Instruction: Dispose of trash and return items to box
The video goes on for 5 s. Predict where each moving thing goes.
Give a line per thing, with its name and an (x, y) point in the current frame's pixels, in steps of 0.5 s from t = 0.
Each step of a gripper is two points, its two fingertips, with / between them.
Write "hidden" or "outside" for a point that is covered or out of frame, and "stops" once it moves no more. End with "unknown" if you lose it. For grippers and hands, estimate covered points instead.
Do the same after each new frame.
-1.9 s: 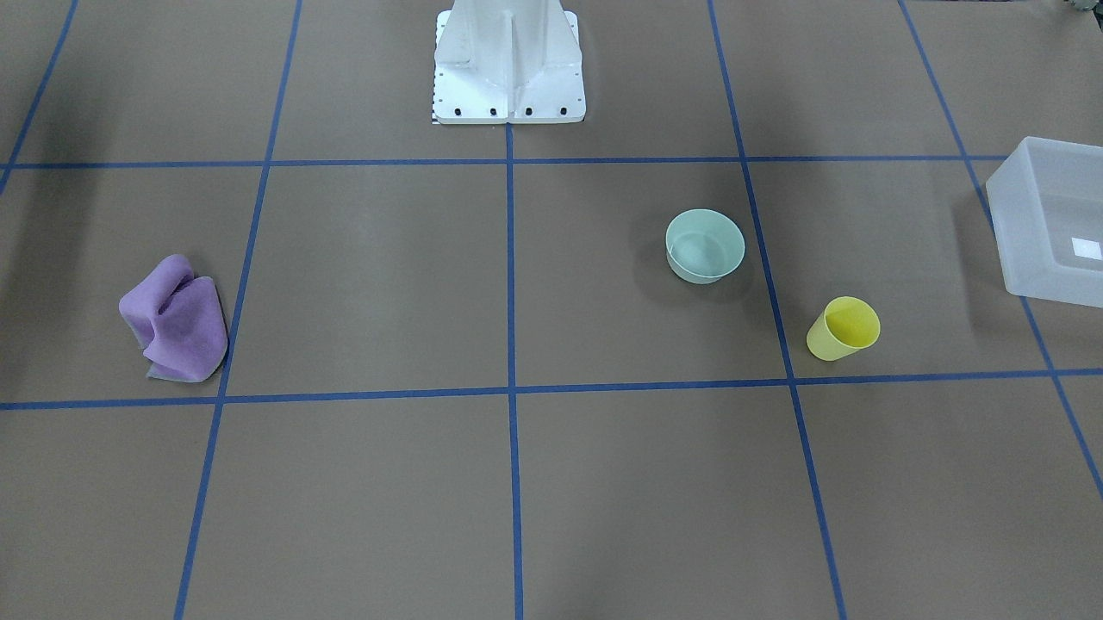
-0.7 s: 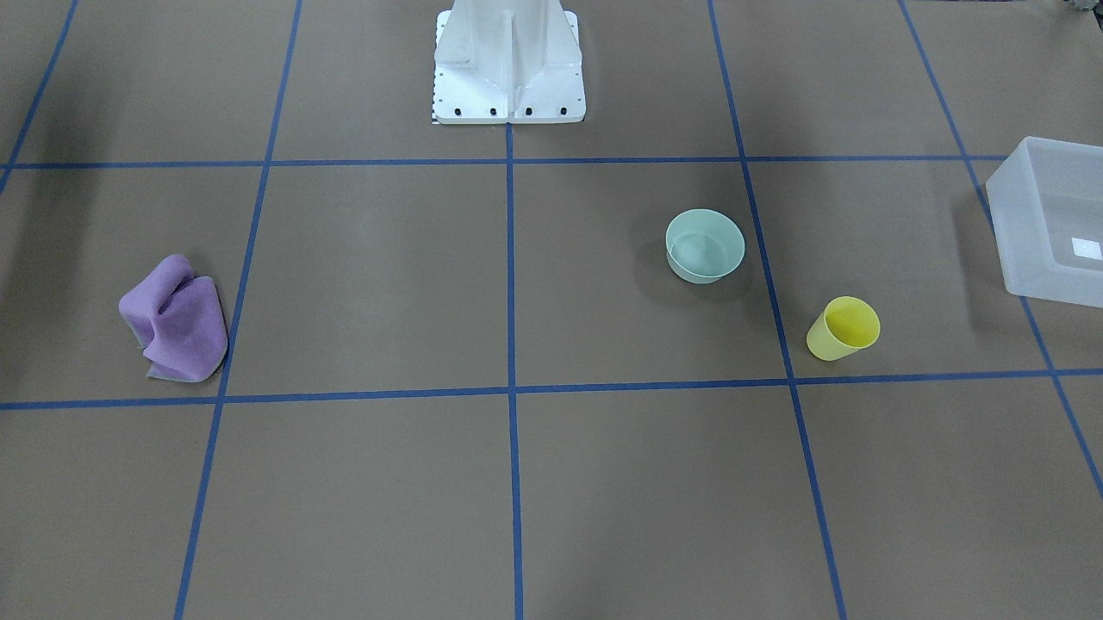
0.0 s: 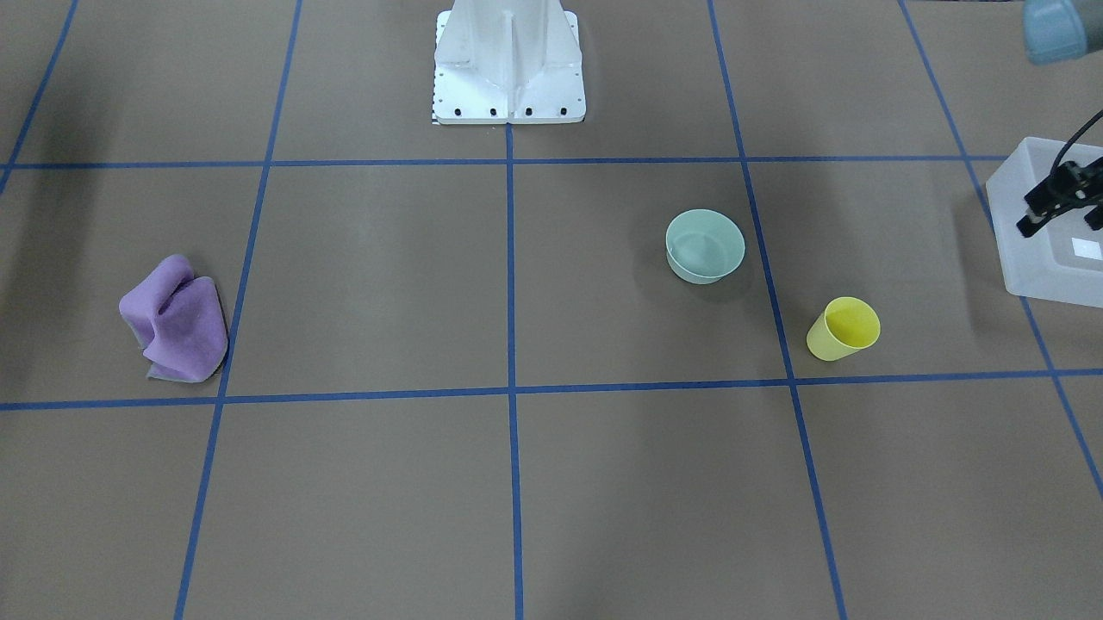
yellow cup: (843, 329) (843, 329) (843, 329) (843, 329) (843, 329) (843, 329) (843, 329) (844, 315) (958, 286) hidden hidden
robot's left gripper: (1081, 231)/(1018, 238) (968, 291)/(909, 304) (934, 298)/(875, 311) (928, 298)/(870, 311) (926, 305)/(870, 318) (899, 317)/(847, 330) (873, 318)/(844, 326) (865, 303)/(864, 303) (1073, 262)/(1072, 262) outside outside

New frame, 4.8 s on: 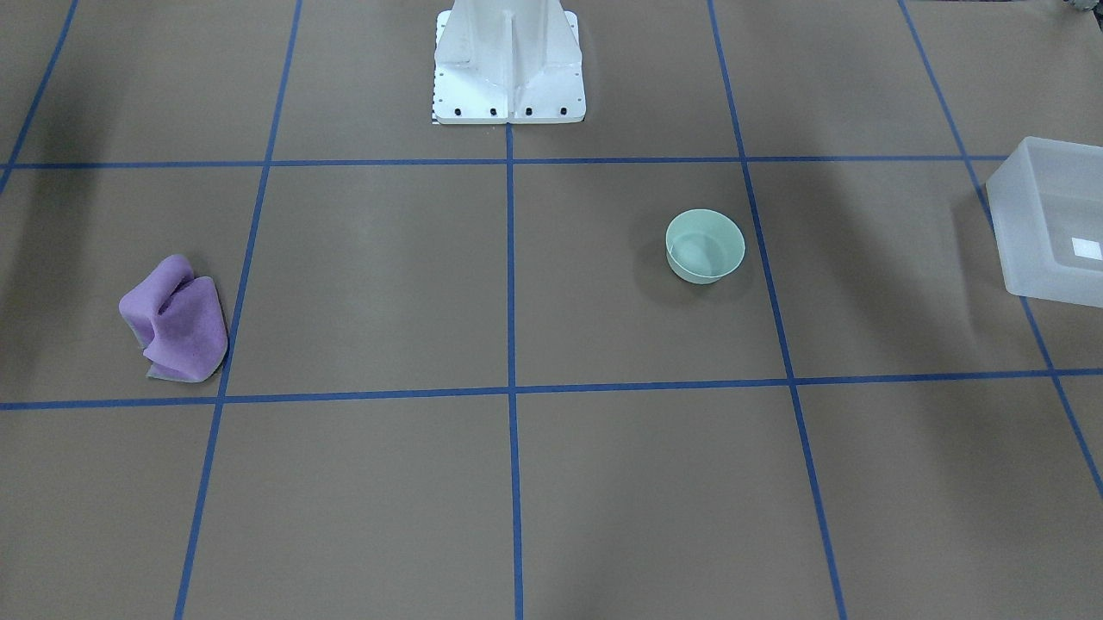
robot's left gripper: outside outside outside outside outside outside (1084, 197)/(1024, 205) (859, 234)/(804, 247) (779, 240)/(728, 253) (761, 252)/(720, 262) (733, 257)/(730, 258)

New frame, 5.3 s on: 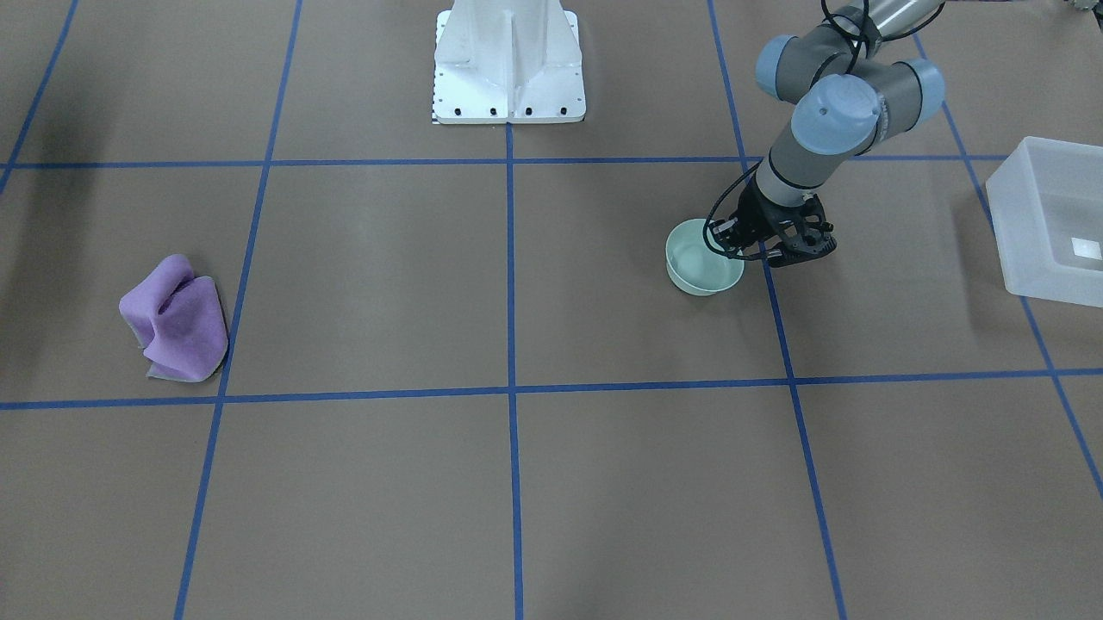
mint green bowl: (705, 257) (813, 228) (940, 203) (1038, 186) (1056, 186) (1064, 184) (1071, 182) (1074, 192) (1072, 216) (1070, 232) (1070, 232)
purple cloth: (177, 320) (177, 320) (177, 320) (178, 322) (176, 325) (159, 325) (143, 324) (134, 324) hidden hidden hidden
robot's left gripper: (729, 240)/(727, 240) (833, 228)/(832, 228) (1010, 209)/(1009, 209) (1069, 192)/(1068, 192) (1090, 188)/(1088, 188) (1088, 167)/(1086, 167) (1097, 177)/(1095, 177) outside outside outside outside
robot's right gripper: outside outside (122, 284)/(56, 298) (205, 301)/(143, 315) (206, 316)/(160, 326) (161, 318)/(159, 319) (105, 306)/(103, 306) (90, 299)/(89, 299) outside outside outside

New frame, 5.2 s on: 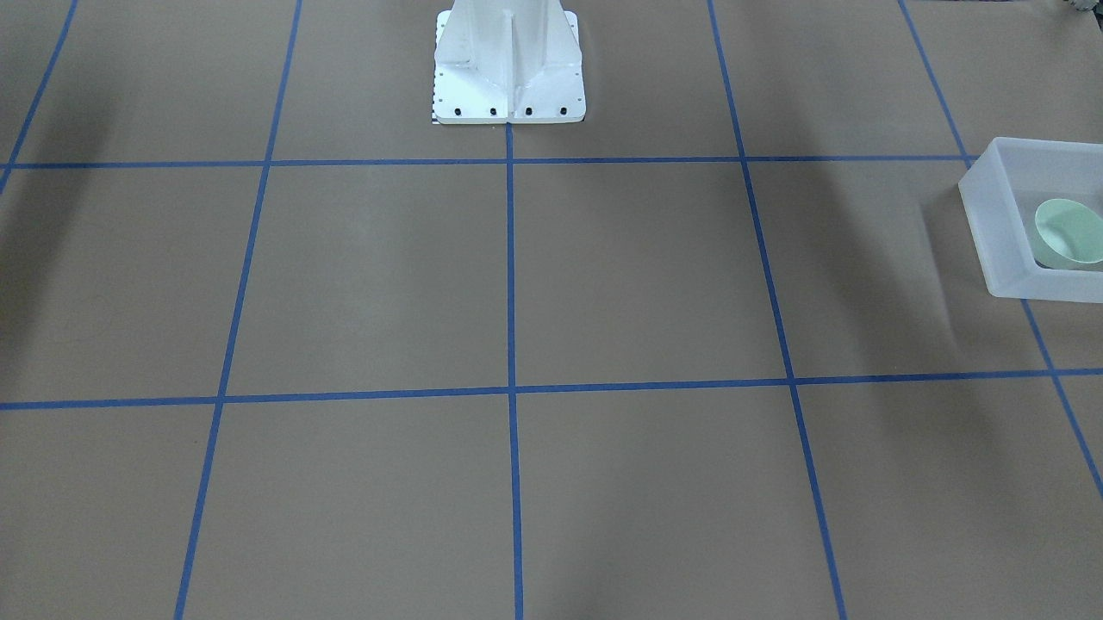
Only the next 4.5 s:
robot's left gripper: outside outside outside outside outside/(1065, 182) outside/(1026, 178) (1101, 181)/(1025, 178) (1101, 188)/(1026, 186) stops

